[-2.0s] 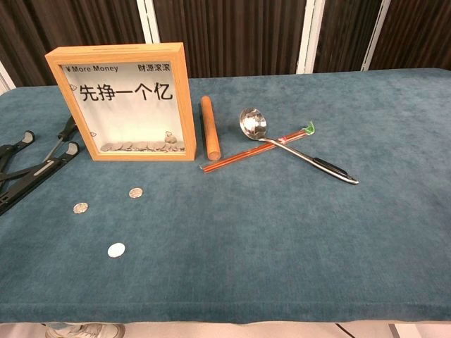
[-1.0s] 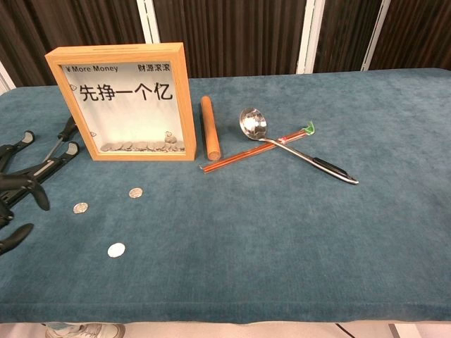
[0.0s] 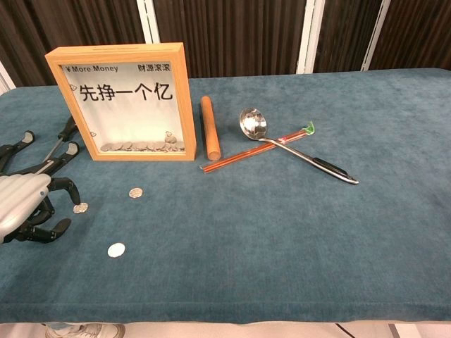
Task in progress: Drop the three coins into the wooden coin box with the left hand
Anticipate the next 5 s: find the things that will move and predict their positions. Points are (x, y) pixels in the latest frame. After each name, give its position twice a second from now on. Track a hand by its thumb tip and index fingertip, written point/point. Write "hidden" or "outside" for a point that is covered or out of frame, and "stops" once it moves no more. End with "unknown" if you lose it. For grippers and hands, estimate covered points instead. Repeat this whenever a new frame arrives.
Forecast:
silver coin: (80, 208) (80, 208) (80, 208) (78, 208) (76, 210) (75, 208) (74, 196) (83, 80) (119, 15) (130, 38) (128, 43)
white and black robot hand: (68, 221)/(78, 204) (73, 221)/(81, 206) (76, 219)/(85, 207) (78, 217)/(83, 208) (78, 213)/(81, 207) (77, 210)/(80, 205) (76, 199)/(78, 194) (84, 82)/(86, 75) (121, 17)/(119, 10) (133, 39)/(134, 32) (130, 45)/(132, 38)

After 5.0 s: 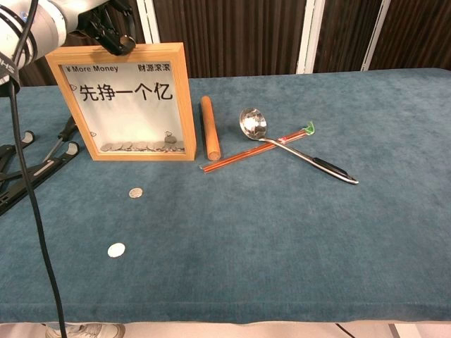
silver coin: (128, 43) (146, 139) (147, 144) stops
white and black robot hand: (130, 45)/(132, 38) (132, 41)/(138, 30) (154, 66)/(166, 53) (142, 192)/(152, 176) (143, 209)/(151, 195) (136, 200)/(143, 188) (134, 201)/(141, 190) (134, 200)/(139, 191) (132, 199)/(138, 190) (131, 197)/(133, 192) (129, 194)/(131, 189)

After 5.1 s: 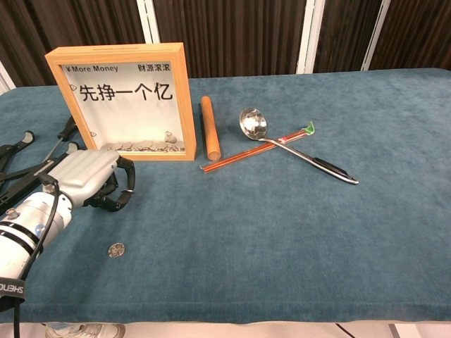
silver coin: (128, 191) (129, 180) (122, 30) hidden (125, 32) (125, 42) (142, 84) (165, 145) stops
white and black robot hand: (128, 193)/(131, 189) (128, 182)/(131, 177) (121, 32)/(123, 24) (122, 14)/(125, 10) (124, 34)/(126, 27) (125, 44)/(127, 36) (126, 42)/(130, 28) (110, 74)/(123, 52) (79, 184)/(99, 163) (78, 264)/(94, 245) (102, 259)/(114, 243)

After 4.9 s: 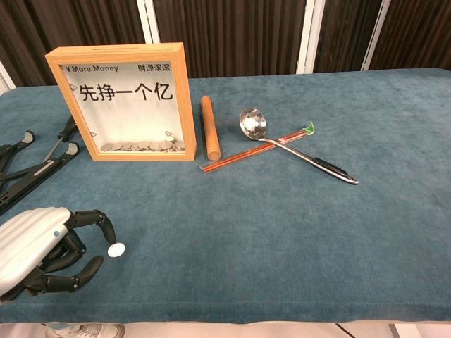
silver coin: (116, 250) (116, 250) (116, 250) (116, 250) (116, 249) (116, 248) (108, 251) (105, 252) (104, 249) (104, 236) (82, 52)
white and black robot hand: (101, 258)/(113, 242) (108, 261)/(119, 246) (110, 262)/(121, 246) (108, 262)/(120, 247) (106, 262)/(118, 247) (109, 260)/(120, 247) (108, 256)/(113, 249) (105, 255)/(110, 249) (103, 251)/(106, 245) (101, 239)/(105, 233) (79, 56)/(82, 47)

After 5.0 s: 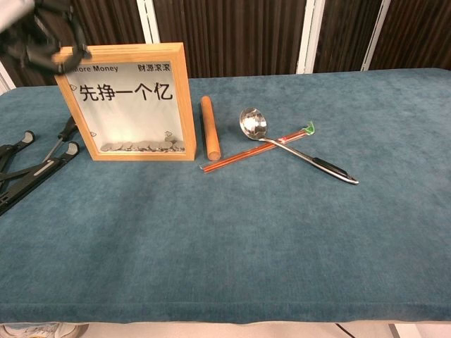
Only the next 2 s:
silver coin: (82, 52) (110, 18) (116, 38) (119, 44) (143, 116)
white and black robot hand: (79, 56)/(82, 47) (107, 21)/(110, 13) (114, 39)/(118, 31) (117, 44)/(120, 36) (116, 41)/(125, 18)

